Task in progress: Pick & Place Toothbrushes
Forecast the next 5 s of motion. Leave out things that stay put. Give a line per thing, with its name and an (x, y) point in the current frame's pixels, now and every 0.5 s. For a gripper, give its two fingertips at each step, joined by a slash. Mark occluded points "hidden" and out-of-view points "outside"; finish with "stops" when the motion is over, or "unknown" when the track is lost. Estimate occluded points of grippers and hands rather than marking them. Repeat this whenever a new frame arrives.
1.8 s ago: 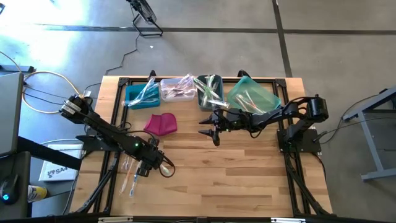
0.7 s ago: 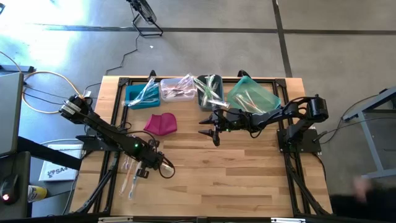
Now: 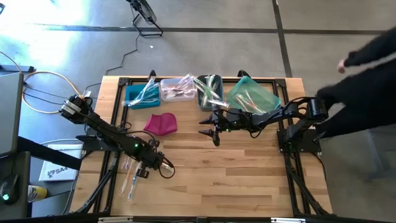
wrapped green toothbrush: (153, 164) (153, 163) (155, 162) (157, 155) (154, 136) (150, 127) (147, 120) (151, 113) (166, 107) (179, 106) (184, 108)
robot's left gripper: (155, 161)/(155, 162) (155, 161)/(155, 162) (155, 161)/(155, 162) (157, 155)/(157, 156) (159, 137)/(159, 138) (154, 117)/(154, 118) (154, 110)/(154, 111) (154, 104)/(154, 104) (173, 104)/(174, 105) (186, 104)/(186, 105) (187, 108)/(187, 109)
robot's right gripper: (199, 131)/(200, 124) (199, 131)/(200, 124) (199, 131)/(200, 124) (200, 131)/(200, 124) (210, 127)/(210, 119) (214, 126)/(214, 117) (213, 118)/(215, 109) (212, 115)/(214, 106) (212, 113)/(214, 104) (206, 112)/(208, 103) (197, 111)/(199, 102)

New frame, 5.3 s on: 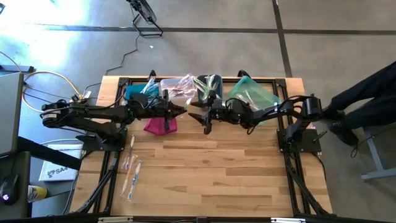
wrapped green toothbrush: (184, 108) (184, 110) (186, 109) (187, 109) (188, 109) (188, 109) (188, 109) (188, 108) (188, 108) (191, 105) (197, 97)
robot's left gripper: (187, 109)/(187, 110) (187, 111)/(187, 112) (187, 111)/(187, 111) (189, 111)/(189, 112) (189, 111)/(189, 112) (189, 111)/(189, 112) (189, 107)/(189, 111) (189, 105)/(190, 112) (189, 105)/(190, 113) (189, 105)/(189, 113) (173, 99)/(175, 106)
robot's right gripper: (190, 113)/(191, 104) (187, 113)/(188, 104) (187, 113)/(188, 104) (187, 113)/(188, 106) (187, 109)/(187, 109) (187, 109)/(187, 109) (187, 109)/(187, 108) (187, 109)/(187, 108) (187, 108)/(187, 107) (190, 104)/(190, 104) (197, 100)/(197, 99)

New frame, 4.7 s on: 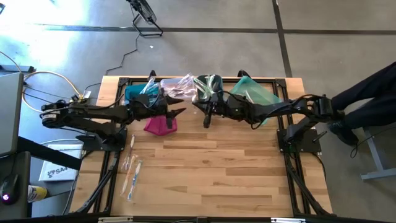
wrapped green toothbrush: (194, 102) (199, 93) (204, 88) (207, 88) stops
robot's left gripper: (185, 101)/(187, 108) (167, 102)/(169, 109) (163, 104)/(165, 111) (163, 104)/(165, 111) (163, 104)/(165, 111) (163, 105)/(166, 112) (163, 105)/(166, 112) (165, 108)/(166, 113) (164, 113)/(167, 119) (157, 124)/(162, 129) (140, 131)/(146, 136)
robot's right gripper: (193, 102)/(193, 101) (199, 94)/(199, 93) (204, 83)/(205, 83) (206, 85)/(207, 85) (209, 83)/(213, 82) (207, 80)/(211, 78) (199, 98)/(200, 94) (198, 101)/(199, 97) (198, 102)/(199, 99) stops

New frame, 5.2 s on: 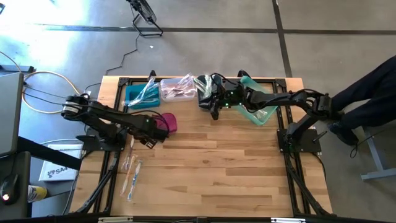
wrapped pink toothbrush: (129, 153) (129, 153) (129, 153) (129, 153) (129, 153) (138, 155) (146, 157) (154, 158) stops
wrapped orange toothbrush: (128, 175) (128, 175) (128, 175) (128, 175) (128, 175) (131, 176) (134, 177) stops
robot's left gripper: (135, 132)/(141, 137) (134, 133)/(139, 136) (135, 135)/(136, 135) (131, 138)/(131, 138) (132, 137)/(132, 137) (127, 142)/(127, 142) (145, 149)/(145, 149) (169, 150)/(169, 150) (159, 148)/(159, 148) (163, 148)/(163, 148) (160, 151)/(160, 156)

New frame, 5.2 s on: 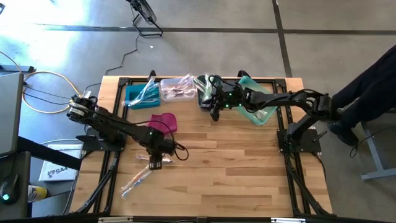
wrapped pink toothbrush: (154, 159) (153, 158) (151, 158) (152, 157) (152, 157) (159, 148) (168, 139) (176, 119) (180, 99) (180, 84) (180, 81)
robot's left gripper: (158, 153)/(158, 159) (161, 157)/(160, 163) (159, 154)/(160, 160) (161, 155)/(161, 157) (161, 155)/(161, 156) (167, 146)/(167, 147) (175, 139)/(175, 140) (186, 121)/(186, 121) (187, 98)/(188, 98) (184, 77)/(185, 78) (189, 79)/(190, 79)
robot's right gripper: (202, 107)/(203, 103) (202, 107)/(203, 104) (202, 107)/(204, 104) (202, 108)/(203, 105) (202, 111)/(203, 108) (205, 118)/(205, 114) (222, 117)/(221, 113) (231, 113)/(231, 109) (234, 117)/(233, 113) (234, 117)/(233, 113) (234, 112)/(234, 108)

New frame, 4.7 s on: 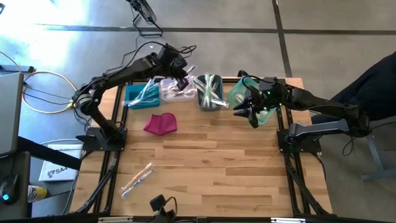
wrapped pink toothbrush: (180, 79) (180, 82) (180, 85) (180, 87) stops
robot's left gripper: (186, 74)/(187, 75) (190, 80)/(191, 81) (188, 83)/(188, 83) (184, 85)/(184, 85) (182, 84)/(184, 87) (182, 81)/(186, 86) (180, 81)/(183, 86) (181, 78)/(185, 83) (184, 80)/(187, 86) (175, 105)/(177, 112) (156, 133)/(158, 139)
robot's right gripper: (234, 114)/(234, 110) (234, 112)/(234, 108) (234, 112)/(234, 108) (234, 112)/(234, 108) (234, 112)/(234, 108) (234, 111)/(234, 107) (233, 108)/(234, 104) stops

